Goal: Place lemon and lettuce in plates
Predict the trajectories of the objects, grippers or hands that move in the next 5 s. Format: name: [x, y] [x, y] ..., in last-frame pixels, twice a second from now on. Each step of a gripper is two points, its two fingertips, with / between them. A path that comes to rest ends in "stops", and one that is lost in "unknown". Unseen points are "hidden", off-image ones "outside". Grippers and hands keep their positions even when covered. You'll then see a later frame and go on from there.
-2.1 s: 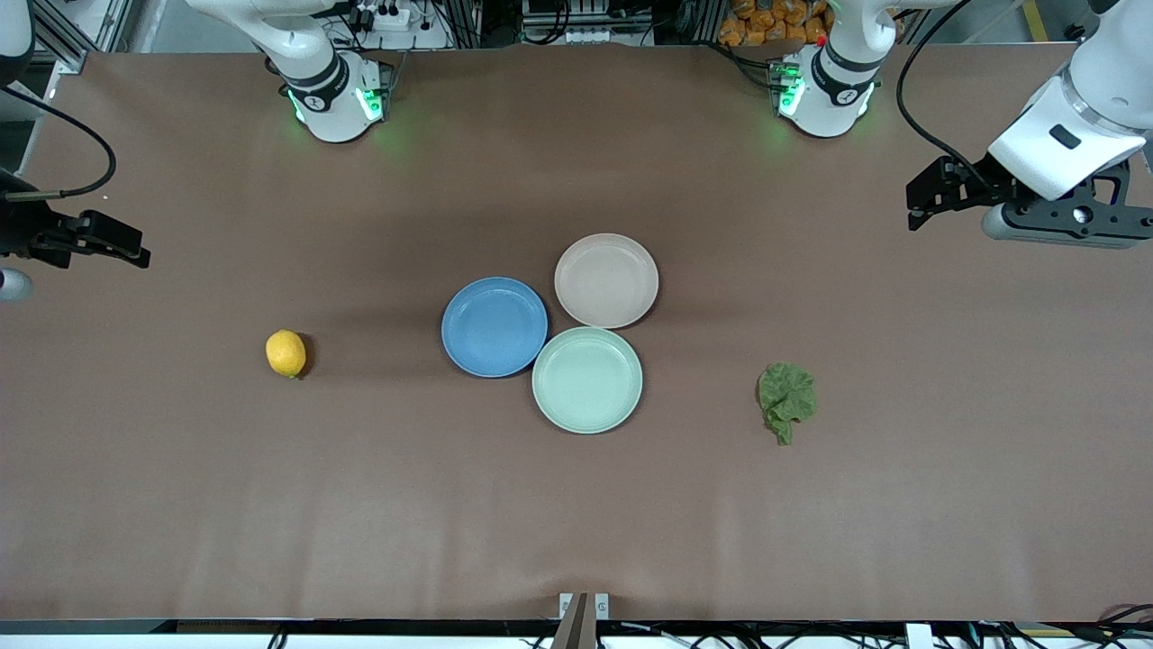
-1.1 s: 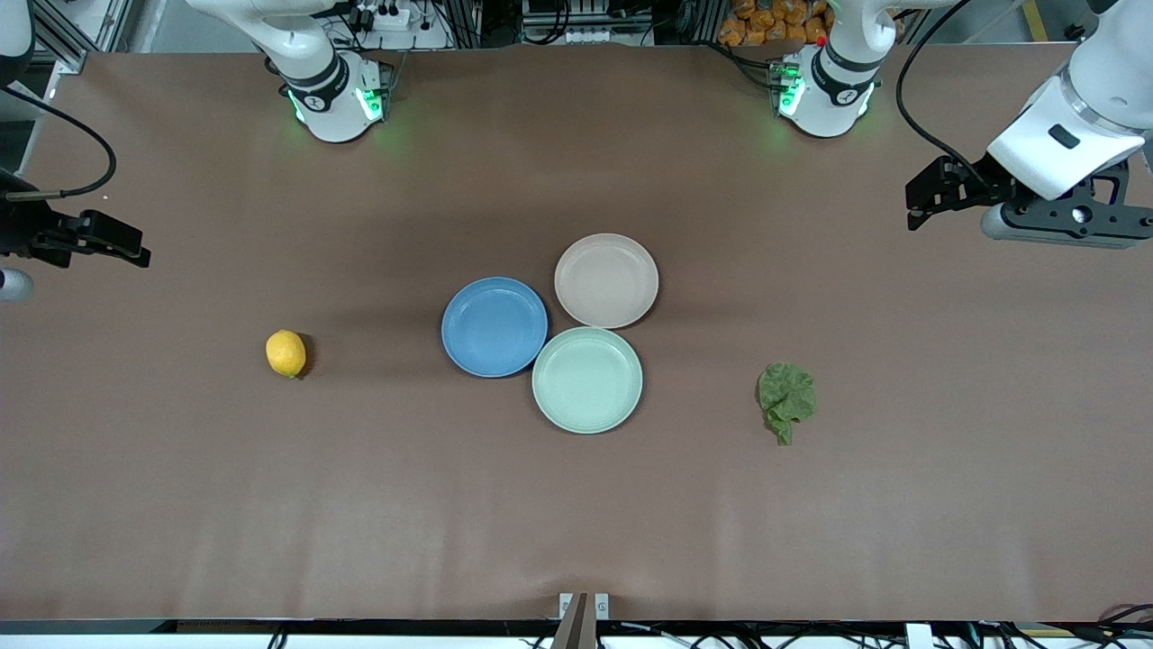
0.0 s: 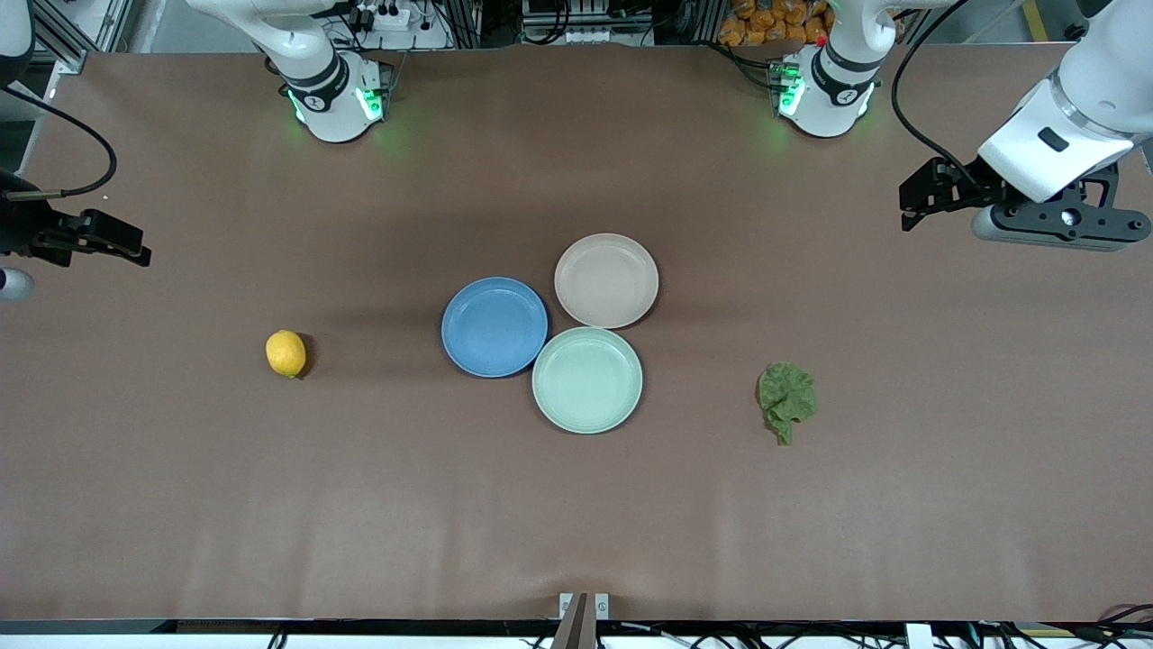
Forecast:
robot's left gripper: [907, 225]/[984, 234] [906, 225]/[984, 233] [909, 226]/[987, 234] [910, 227]/[987, 234] [907, 228]/[984, 236] [900, 238]/[975, 246] [856, 302]/[922, 311] [816, 347]/[876, 355] [778, 383]/[832, 389] [764, 394]/[815, 401] [761, 393]/[810, 398]
robot's right gripper: [73, 259]/[146, 259] [73, 259]/[146, 258] [73, 259]/[146, 258] [74, 257]/[147, 257] [75, 257]/[147, 256] [70, 256]/[142, 256] [71, 256]/[143, 256] [76, 260]/[146, 261] [122, 290]/[186, 291] [160, 313]/[218, 313] [188, 328]/[243, 328]

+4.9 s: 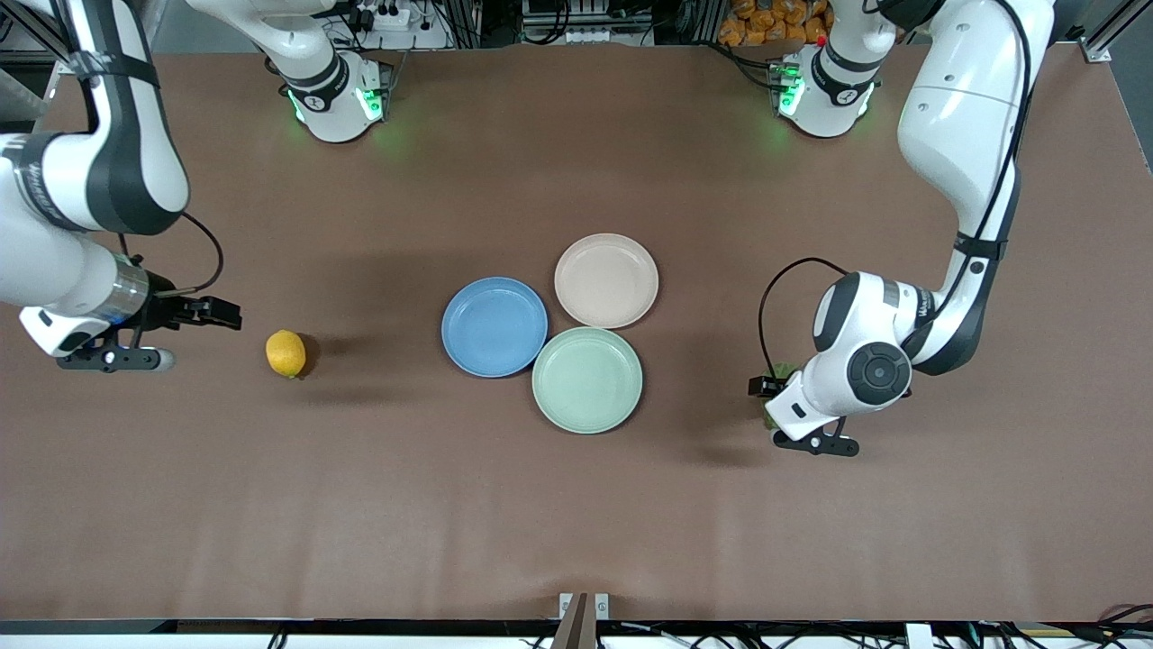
yellow lemon: [285, 353] [285, 353] [285, 353] [285, 353] [286, 356] [286, 358] [286, 359] [289, 360] [314, 361] [378, 355] [447, 337]
green lettuce leaf: [786, 398] [786, 398] [786, 398] [786, 398] hidden hidden hidden hidden [602, 279] [590, 283] [589, 283]
robot's left gripper: [761, 393]/[811, 399] [758, 393]/[806, 398] [759, 400]/[800, 404] [781, 406]/[786, 407] [768, 404]/[770, 404] [752, 369]/[754, 369] [694, 329]/[696, 329] [624, 279]/[626, 278] [604, 270]/[615, 269] [589, 284]/[633, 277] [645, 339]/[693, 330]
robot's right gripper: [180, 324]/[236, 323] [208, 333]/[261, 332] [237, 335]/[286, 335] [251, 343]/[298, 342] [262, 348]/[308, 348] [270, 352]/[315, 352] [280, 356]/[308, 355] [284, 355]/[311, 355] [298, 357]/[327, 356] [370, 351]/[399, 352] [437, 331]/[467, 330]

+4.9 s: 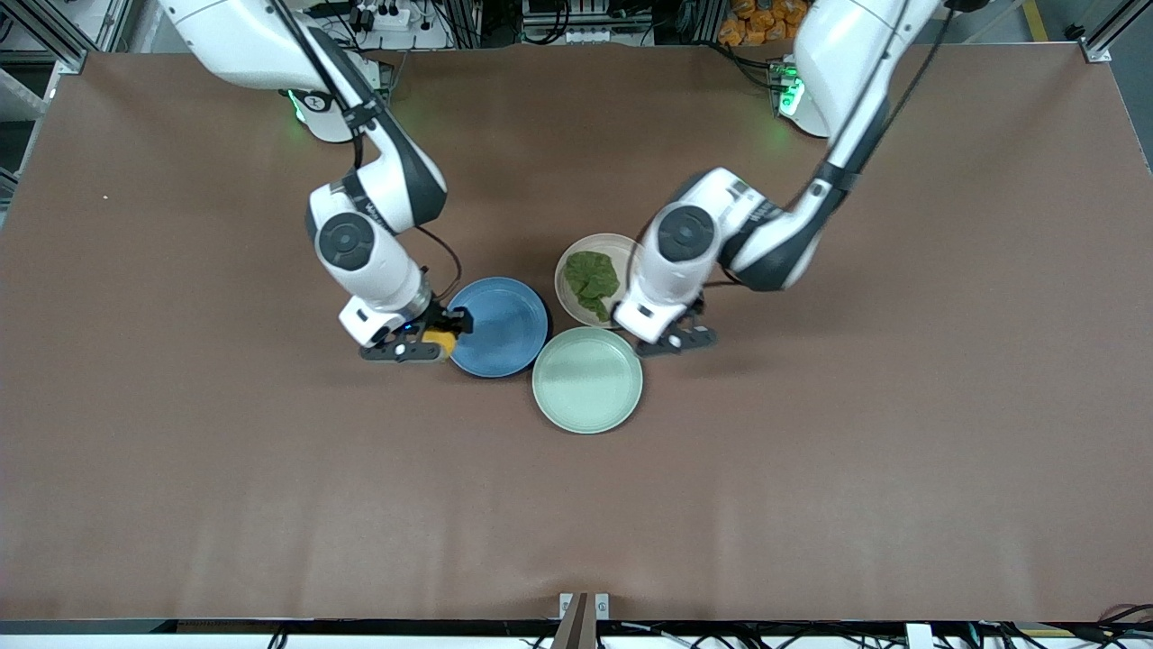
yellow lemon: [438, 339] [469, 331] [487, 328] stops
robot's left gripper: [625, 325]/[674, 317] [682, 361]/[732, 354] [728, 350]/[781, 348] [772, 318]/[826, 319] [807, 292]/[863, 295] [838, 282]/[903, 287] [872, 265]/[945, 269] [887, 230]/[964, 235] [895, 212]/[973, 216] stops
robot's right gripper: [426, 336]/[456, 335] [456, 324]/[485, 323] [475, 327]/[502, 326] [470, 330]/[510, 329] [459, 336]/[505, 337] [421, 345]/[471, 349] [342, 355]/[395, 357] [255, 357]/[312, 360] [182, 341]/[245, 342] [131, 304]/[200, 307] [80, 285]/[156, 280]

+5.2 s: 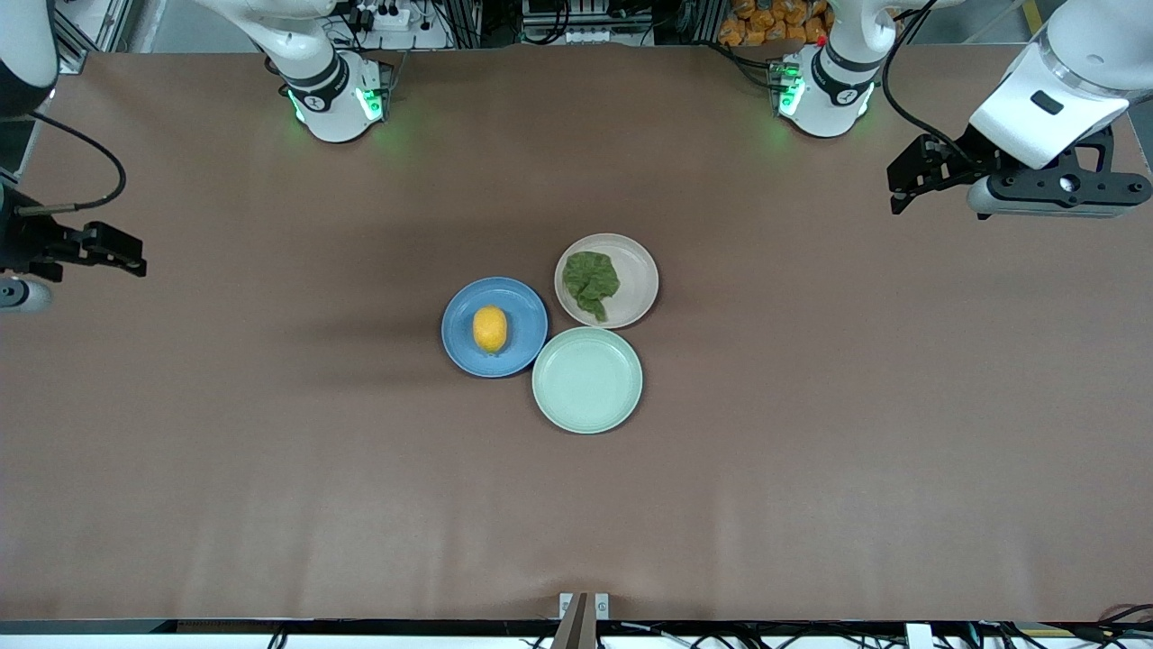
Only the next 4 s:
robot's right gripper: [67, 274]/[143, 269] [71, 265]/[143, 260] [70, 244]/[142, 242] [77, 229]/[148, 228] [78, 234]/[150, 233] [78, 234]/[150, 233] [57, 233]/[128, 235] stops

